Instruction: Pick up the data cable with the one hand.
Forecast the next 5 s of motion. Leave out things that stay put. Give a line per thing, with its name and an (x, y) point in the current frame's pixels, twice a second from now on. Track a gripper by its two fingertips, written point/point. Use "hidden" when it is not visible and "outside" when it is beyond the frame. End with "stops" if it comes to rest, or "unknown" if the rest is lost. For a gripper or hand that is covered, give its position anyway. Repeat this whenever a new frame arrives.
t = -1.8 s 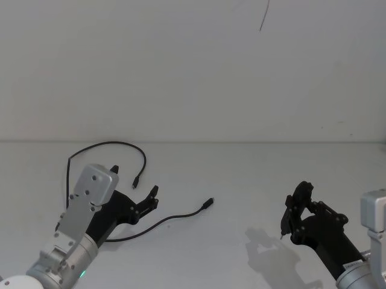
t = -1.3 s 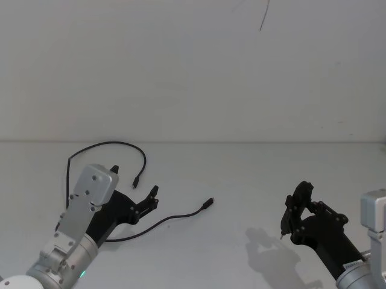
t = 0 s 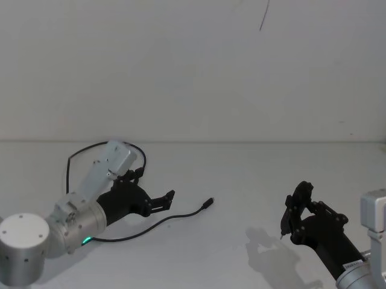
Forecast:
robot's left gripper: (145, 169)/(174, 193) (144, 179)/(169, 203) (150, 180)/(172, 205) (163, 182)/(183, 207) (166, 192)/(184, 217) (163, 200)/(182, 224) (160, 202)/(179, 226) (162, 207)/(175, 223) (165, 212)/(169, 217) stops

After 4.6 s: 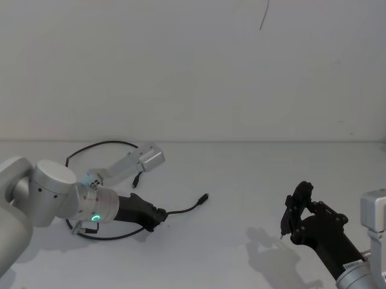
black data cable: (121, 194) (126, 194) (130, 193) (137, 190) (143, 186) (148, 185) (148, 188) stops
black test pen: (296, 207) (300, 206) (305, 205) (307, 201) (308, 196) (306, 185) (300, 173) (291, 172) (286, 169) (281, 169) (279, 169)
robot's left gripper: (165, 214)/(167, 215) (165, 214)/(167, 215) (178, 213)/(179, 214) (191, 212)/(192, 214) (192, 194)/(192, 197) (189, 195)/(189, 198) (187, 201)/(187, 203) stops
robot's right gripper: (291, 200)/(302, 197) (291, 200)/(302, 197) (298, 198)/(309, 195) (310, 200)/(321, 198) (307, 196)/(318, 193) (301, 177)/(312, 174) (296, 166)/(307, 163) (287, 163)/(297, 161) (280, 161)/(290, 158) (277, 161)/(287, 158) (273, 161)/(284, 158)

